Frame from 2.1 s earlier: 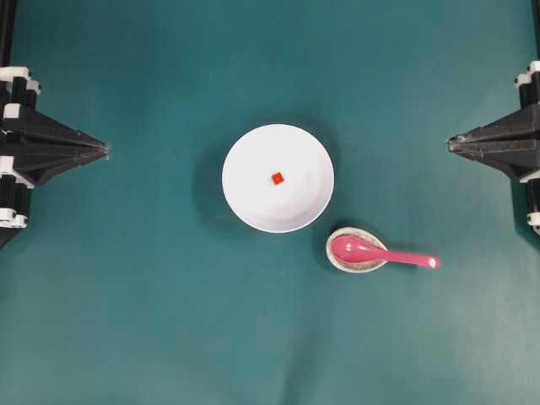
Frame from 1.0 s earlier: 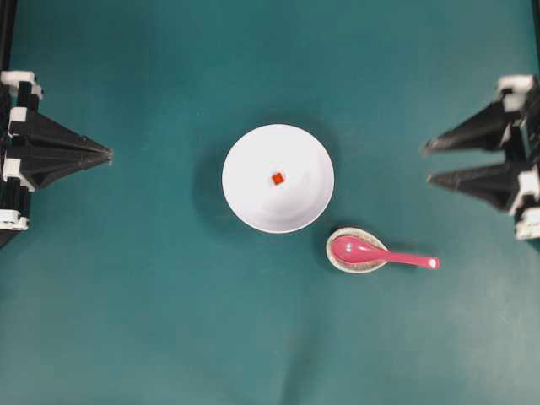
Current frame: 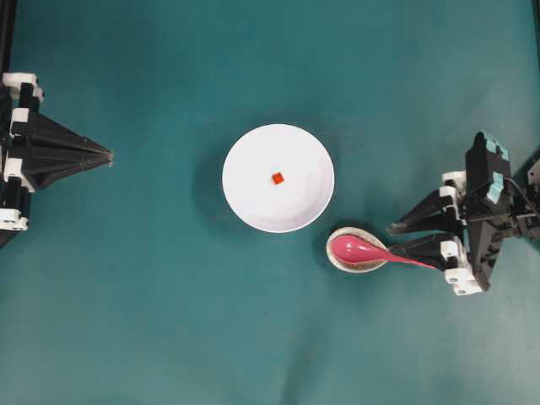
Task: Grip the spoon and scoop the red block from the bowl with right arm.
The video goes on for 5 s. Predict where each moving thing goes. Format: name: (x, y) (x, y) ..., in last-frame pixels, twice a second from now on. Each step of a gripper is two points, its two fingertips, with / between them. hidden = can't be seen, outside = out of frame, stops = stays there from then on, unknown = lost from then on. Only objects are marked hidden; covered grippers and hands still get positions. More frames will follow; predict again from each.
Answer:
pink spoon: (380, 254) (380, 254) (380, 253) (380, 252) (380, 252) (380, 252) (380, 252) (380, 253) (379, 254) (355, 222) (328, 185)
robot's left gripper: (108, 149)/(107, 158) (110, 151)/(109, 160) (110, 152)/(109, 160) (111, 153)/(110, 162) (112, 155)/(111, 163) stops
robot's right gripper: (393, 263)/(394, 222) (401, 264)/(408, 228) (389, 273)/(399, 238) (402, 270)/(409, 231) (409, 275)/(413, 233) (410, 277)/(413, 234) (414, 273)/(416, 233) (414, 275)/(414, 241) (413, 273)/(413, 243) (403, 254)/(404, 222) (366, 189)/(367, 156)

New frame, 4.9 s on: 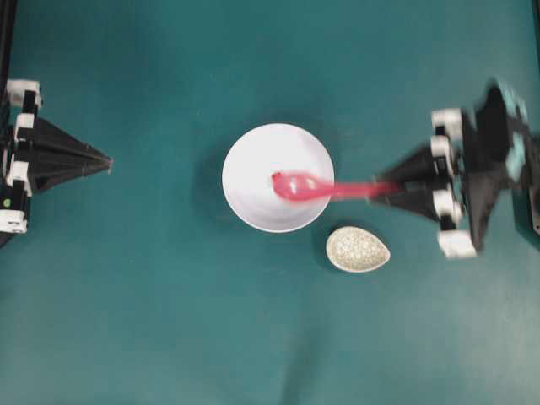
pink spoon: (330, 188) (318, 173) (306, 157) (304, 167) (302, 175) (297, 184) (283, 177) (274, 174) (279, 169) (288, 163) (290, 152)
small red block: (278, 178) (278, 178) (278, 178) (271, 178) (268, 181) (264, 186) (249, 178) (245, 175) (250, 168) (259, 162) (262, 149)
robot's right gripper: (371, 204)/(372, 170) (339, 147)/(343, 123) (335, 163)/(345, 140) (333, 184)/(341, 158) (319, 182)/(327, 155) (314, 191)/(321, 164) (301, 187)/(308, 160) (289, 182)/(296, 154) (313, 202)/(318, 173) (340, 193)/(344, 163) (334, 170)/(337, 136)

